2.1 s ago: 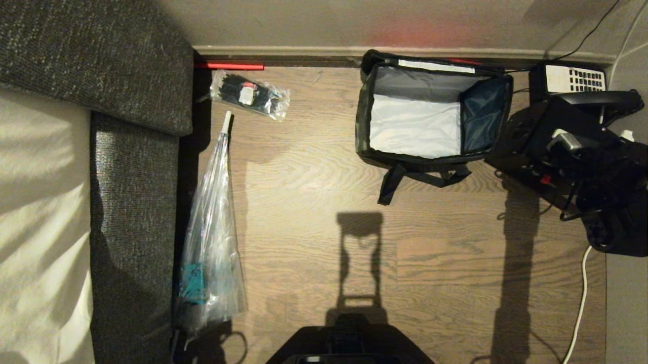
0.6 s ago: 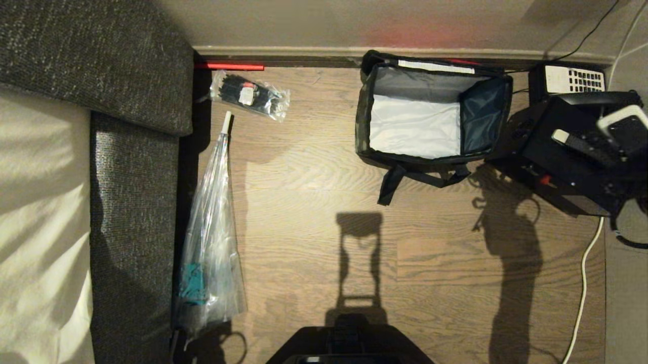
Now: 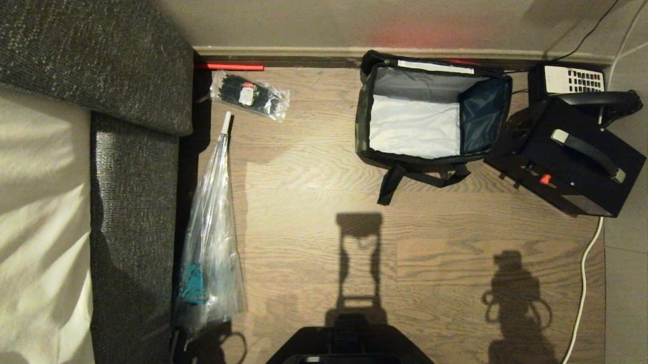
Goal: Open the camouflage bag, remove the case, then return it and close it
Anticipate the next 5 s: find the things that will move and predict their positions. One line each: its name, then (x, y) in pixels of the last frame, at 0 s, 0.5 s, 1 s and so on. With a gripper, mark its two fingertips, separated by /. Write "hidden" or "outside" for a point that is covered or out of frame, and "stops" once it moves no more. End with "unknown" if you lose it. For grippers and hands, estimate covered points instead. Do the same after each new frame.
robot's right gripper: outside outside outside outside outside outside outside outside outside outside (620, 170)/(621, 169)

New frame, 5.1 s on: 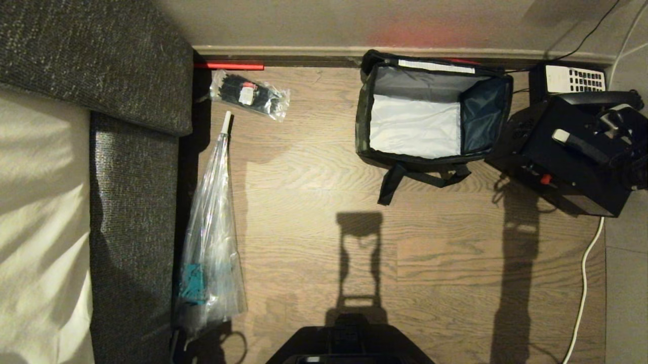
robot's right gripper: (612, 161)/(613, 161) (584, 134)/(590, 129) (597, 159)/(626, 130) (616, 161)/outside (606, 161)/outside (602, 166)/outside (591, 162)/(647, 135) (584, 154)/(639, 130) (577, 150)/(632, 127) (572, 148)/(626, 125) (570, 153)/(600, 139)

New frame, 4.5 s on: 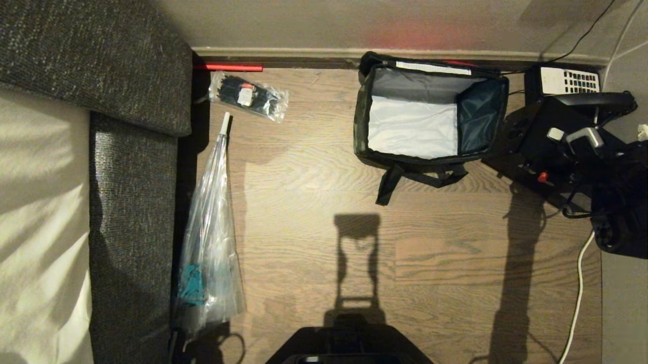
black case with handle: (564, 155) (564, 155) (564, 154) (563, 148) (561, 133) (577, 117) (593, 95) (593, 82) (588, 71) (576, 63) (561, 56)
camouflage bag: (433, 115) (433, 115) (433, 115) (433, 115) (433, 115) (433, 115) (433, 115) (431, 113) (427, 112) (417, 113) (410, 113)
robot's right gripper: (573, 147)/(627, 124) (569, 152)/(601, 138) (579, 147)/(591, 142) (597, 128)/(602, 125) (620, 101)/(626, 98) outside outside outside outside outside outside

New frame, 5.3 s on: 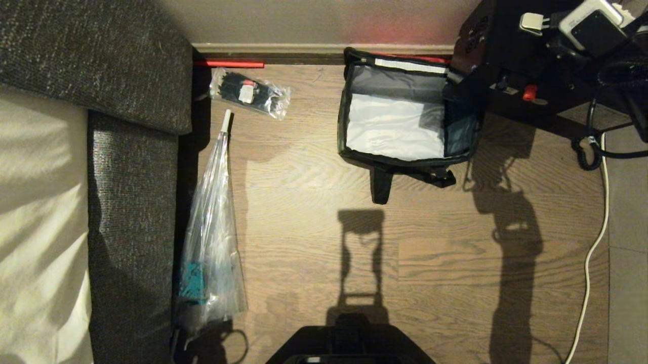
black case with handle: (546, 56) (530, 49) (508, 59) (492, 61) (481, 66) (470, 70) (460, 65) (447, 67) (437, 73) (430, 80) (428, 84)
robot's right gripper: outside outside outside outside outside outside outside outside (489, 0)/outside (479, 10)/(486, 3) (475, 20)/(482, 13)

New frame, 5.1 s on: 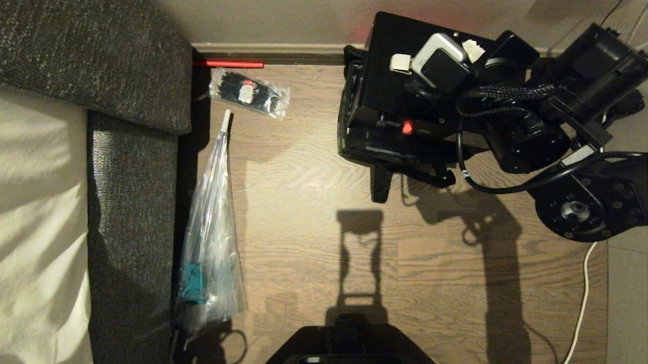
black case with handle: (428, 85) (430, 87) (433, 85) (434, 95) (436, 98) (437, 99) (440, 98) (444, 96) (444, 96) (442, 100) (438, 105)
robot's right gripper: (476, 22)/(482, 16) (478, 25)/(485, 18) (482, 23)/(489, 16) (482, 33)/(489, 27) (484, 42)/(490, 36) (485, 44)/(491, 38) (487, 43)/(493, 37) (496, 36)/(503, 29) (495, 35)/(502, 29) (489, 45)/(495, 39) (481, 50)/(487, 44)

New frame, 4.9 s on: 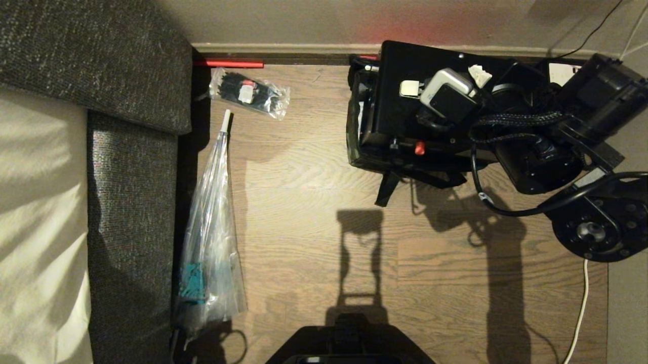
black case with handle: (438, 104) (436, 107) (434, 111) (430, 120) (428, 127) (427, 134) (427, 134) (429, 133) (432, 137) stops
camouflage bag: (420, 120) (420, 120) (420, 121) (422, 126) (423, 130) (425, 133) (426, 133) (428, 133) (432, 136) stops
robot's right gripper: (481, 51)/(487, 44) (477, 56)/(482, 50) (471, 63)/(476, 57) (461, 80)/(465, 75) (450, 93)/(454, 89) (445, 104)/(449, 100) (446, 107)/(450, 103) (449, 102)/(452, 98) (451, 114)/(454, 110) (448, 120)/(451, 116) (440, 143)/(459, 118)

